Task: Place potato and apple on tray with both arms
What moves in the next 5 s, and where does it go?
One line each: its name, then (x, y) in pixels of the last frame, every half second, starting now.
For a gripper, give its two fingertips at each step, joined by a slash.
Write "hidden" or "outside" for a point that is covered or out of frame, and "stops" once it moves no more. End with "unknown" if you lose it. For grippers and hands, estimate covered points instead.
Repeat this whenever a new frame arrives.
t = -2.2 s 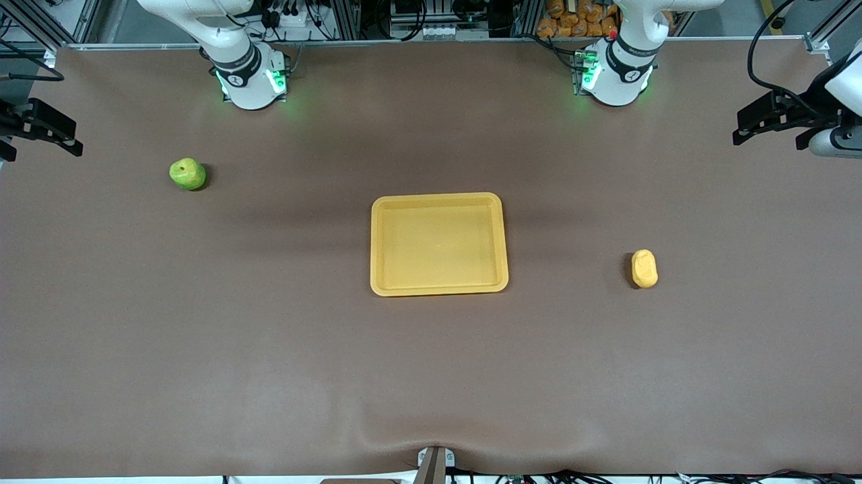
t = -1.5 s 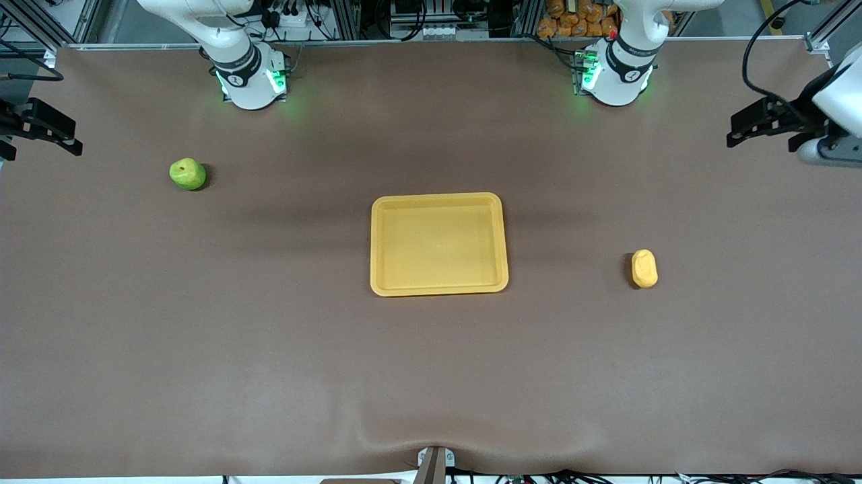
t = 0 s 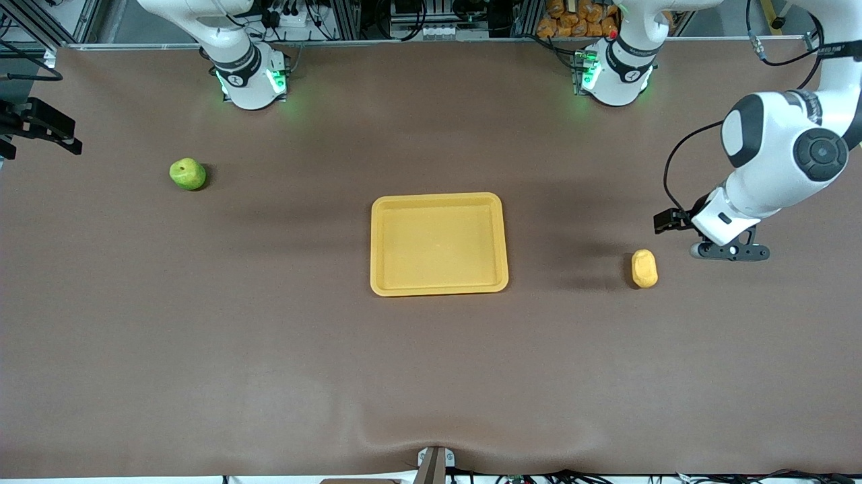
yellow potato: (644, 269) (644, 269) (644, 269) (646, 270) (648, 268) (600, 249) (548, 238) (498, 229) (483, 233) stops
robot's left gripper: (658, 234)/(699, 236) (646, 252)/(684, 252) (635, 265)/(671, 265) (632, 272)/(658, 273) (638, 270)/(659, 270) (589, 249)/(610, 249) (528, 233)/(550, 232) (474, 239)/(494, 236) (471, 245)/(490, 241) (472, 239)/(493, 235) (468, 245)/(503, 238)
robot's right gripper: (17, 154)/(78, 149) (17, 154)/(78, 149) (17, 156)/(78, 151) (28, 172)/(84, 169) (34, 183)/(86, 182) (71, 194)/(116, 193) (92, 193)/(133, 193) (114, 188)/(152, 189) (129, 184)/(163, 186) (141, 182)/(173, 185) (156, 177)/(187, 180)

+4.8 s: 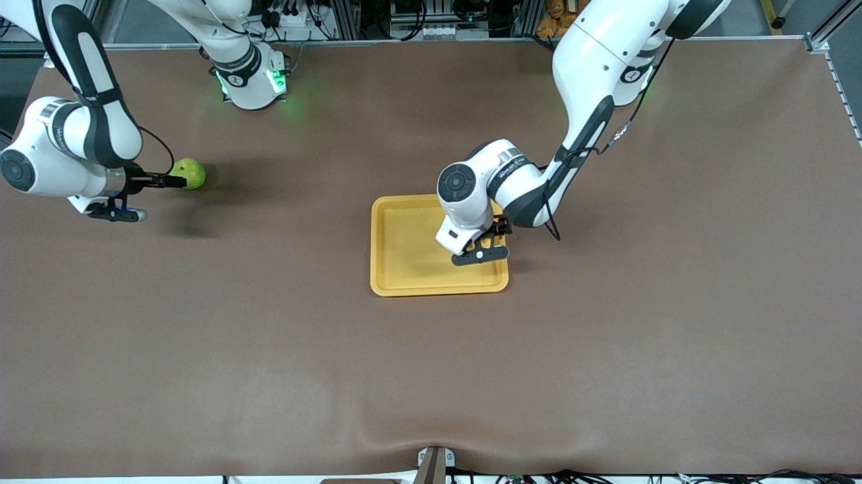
green apple: (187, 173) (187, 173) (187, 173) (187, 173) (187, 173) (185, 176) (174, 187) (171, 205) (191, 225) (233, 238) (295, 239)
robot's left gripper: (466, 242)/(500, 236) (489, 256)/(528, 244) (579, 273)/(623, 256) (668, 248)/(715, 231) (719, 191)/(771, 185) (720, 168)/(776, 170) (722, 165)/(780, 167) (729, 160)/(787, 161) (729, 149)/(787, 150) (743, 154)/(801, 158) (743, 159)/(801, 163)
robot's right gripper: (152, 179)/(183, 182) (156, 178)/(187, 181) (156, 175)/(186, 177) (162, 173)/(191, 176) (170, 171)/(197, 175) (176, 171)/(200, 174) (166, 182)/(192, 183) (156, 203)/(184, 201) (174, 227)/(202, 226) (222, 238)/(252, 241) (285, 234)/(315, 242)

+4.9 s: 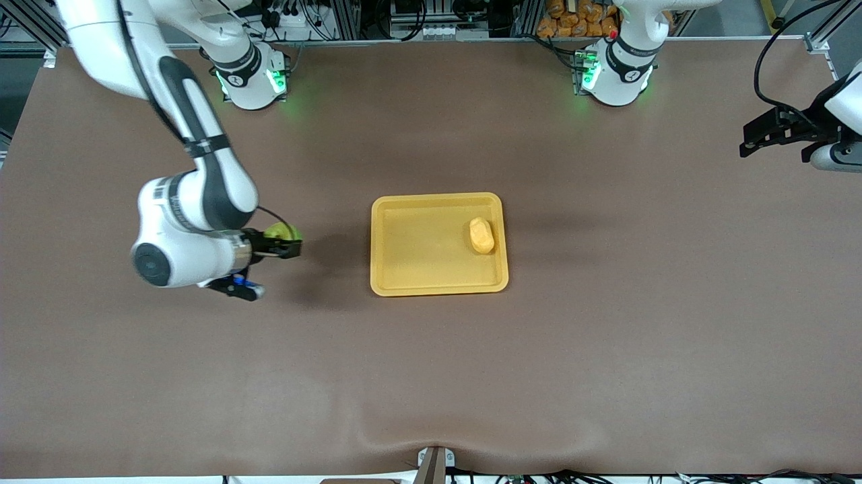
green apple: (282, 239) (348, 237) (389, 241) stops
robot's right gripper: (270, 235)/(299, 243) (342, 230)/(370, 242) (378, 233)/(404, 247) (382, 235)/(408, 249) (383, 235)/(412, 251) (363, 236)/(395, 253) (324, 259)/(357, 279) (258, 274)/(288, 300) (190, 264)/(227, 285) (115, 234)/(161, 245) (94, 177)/(144, 185)

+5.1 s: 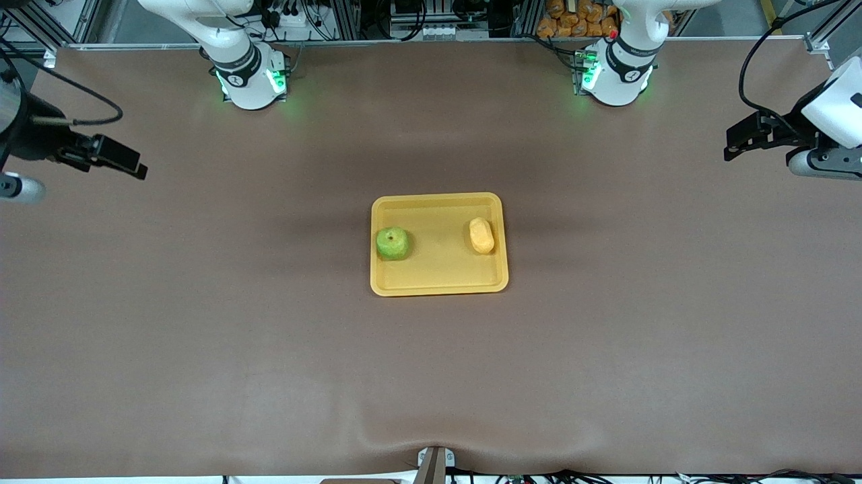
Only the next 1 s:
robot's right gripper: (92, 167)/(143, 174) (73, 139)/(128, 140) (68, 143)/(123, 144)

